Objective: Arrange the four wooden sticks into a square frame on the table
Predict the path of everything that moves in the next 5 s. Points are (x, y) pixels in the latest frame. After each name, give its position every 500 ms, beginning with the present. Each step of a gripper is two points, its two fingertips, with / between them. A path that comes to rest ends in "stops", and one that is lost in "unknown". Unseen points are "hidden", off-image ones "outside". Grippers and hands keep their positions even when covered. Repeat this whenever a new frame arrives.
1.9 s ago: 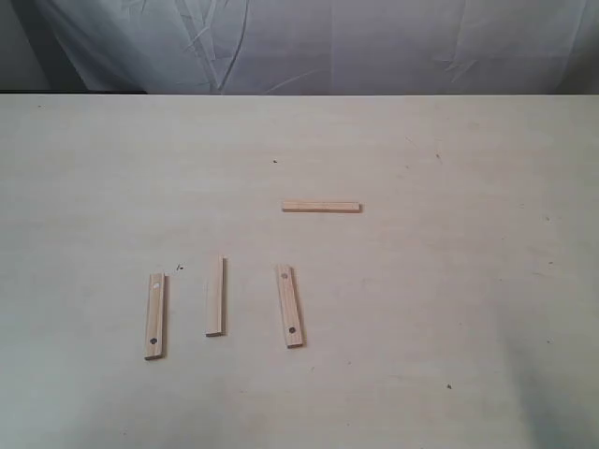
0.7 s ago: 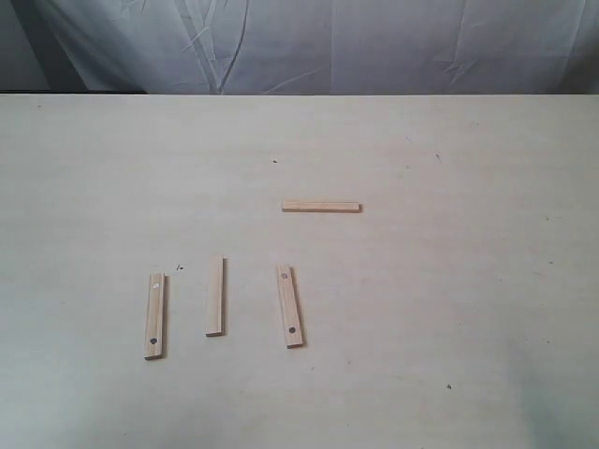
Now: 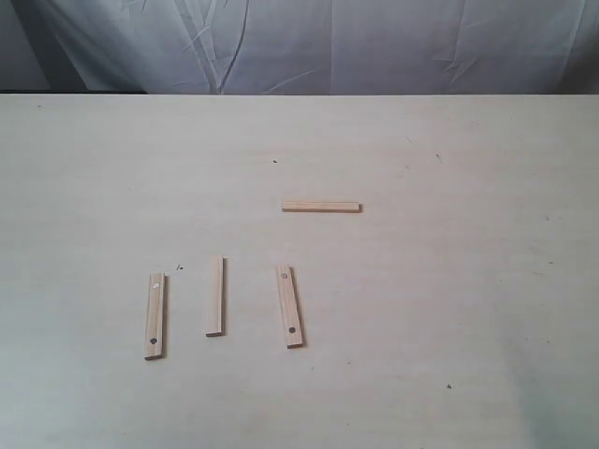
plain wooden stick: (215, 296) (215, 296) (215, 296) (215, 296) (215, 296) (215, 296) (215, 296) (215, 296) (215, 294) (224, 270) (266, 198)
robot's left gripper: outside outside outside outside (123, 256)/(124, 256) (235, 266)/(236, 266) (212, 263)/(215, 263) (197, 293)/(227, 292) (198, 299)/(227, 298) (218, 269)/(236, 269) (262, 194)/(279, 194)

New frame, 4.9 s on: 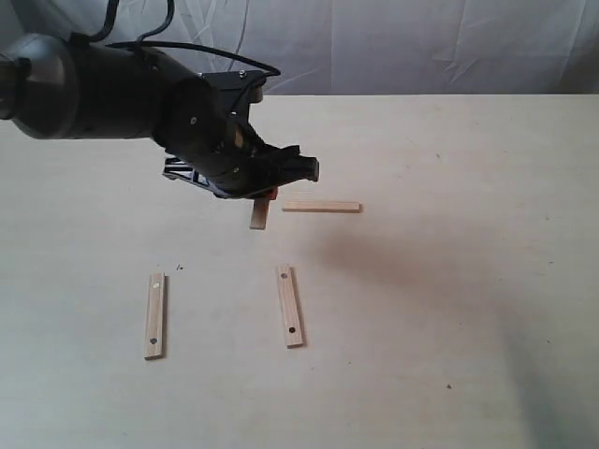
plain wooden stick: (264, 193) (274, 220) (285, 213) (292, 230) (287, 223) (283, 220) stops
robot's left gripper: (256, 193)/(274, 193) (265, 223)/(282, 224) (274, 216)/(291, 218) (279, 234)/(294, 238) (274, 219)/(289, 226) (274, 218)/(289, 225) (262, 202)/(283, 210) (222, 173)/(223, 174) (79, 144)/(79, 144) (71, 148)/(71, 148) (76, 150)/(76, 150)

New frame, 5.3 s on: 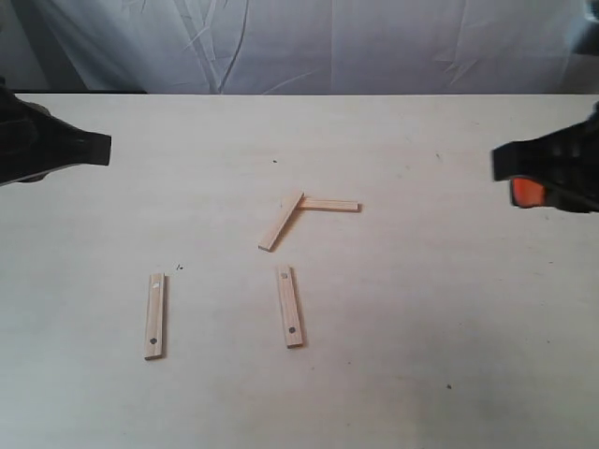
wooden stick with two dots: (290, 306) (290, 306) (290, 306) (291, 306) (297, 294) (324, 232) (331, 219) (331, 224) stops
robot's left gripper: (76, 150)/(77, 150) (78, 147)/(79, 147) (78, 147)/(79, 147) (79, 147)/(80, 147) (79, 147)/(80, 147) (85, 150)/(86, 150) (87, 151)/(87, 151) (87, 151)/(87, 151) (5, 125)/(6, 125) outside outside
robot's right gripper: (520, 193)/(520, 193) (327, 258)/(341, 254) (280, 298)/(314, 290) (274, 308)/(306, 303) (287, 289)/(306, 288) (312, 221)/(329, 228) (330, 221)/(346, 227) (324, 219)/(349, 229) (231, 248)/(274, 250) (155, 273)/(203, 268) (137, 319)/(182, 310)

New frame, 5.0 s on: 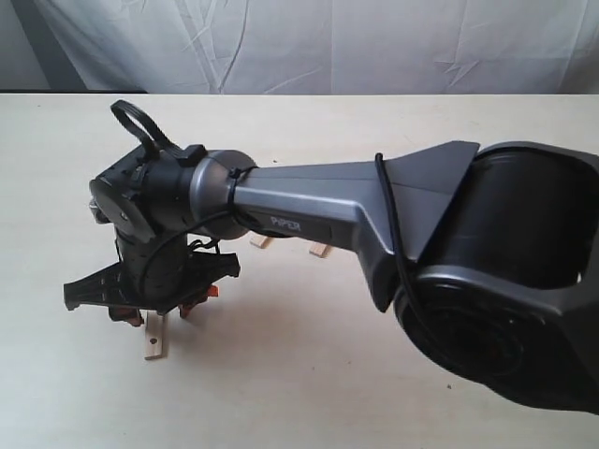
wooden stick with two dots: (155, 316) (163, 310) (196, 283) (201, 279) (201, 279) (201, 279) (237, 239) (272, 199) (291, 228) (291, 238) (293, 239)
robot's right gripper: (137, 319)/(182, 310) (146, 325)/(165, 321) (226, 234)/(227, 234) (213, 238)/(215, 236) (179, 295)/(204, 271) (180, 289)/(205, 266) (199, 296)/(212, 283) (264, 210)/(276, 198) (291, 235)/(300, 222) (294, 248)/(302, 235) (285, 247)/(308, 221)

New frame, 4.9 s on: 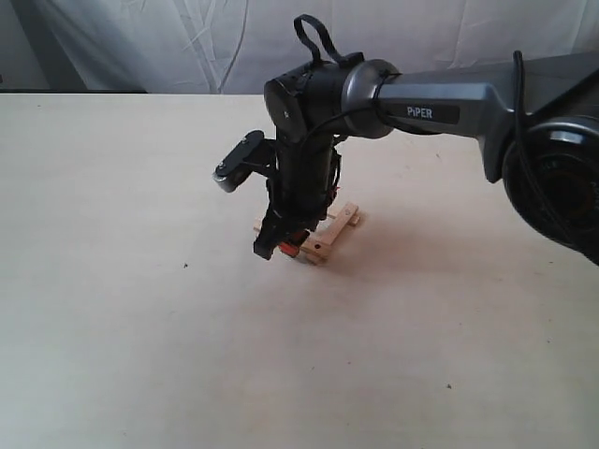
robot's left gripper: outside outside (61, 168)/(61, 168) (17, 178)/(18, 178) outside stops
robot's right gripper: (288, 255)/(307, 228) (311, 227)/(314, 224) (388, 202)/(388, 201) (462, 166)/(462, 166) (519, 191)/(520, 190) (580, 157)/(580, 157) outside outside outside stops

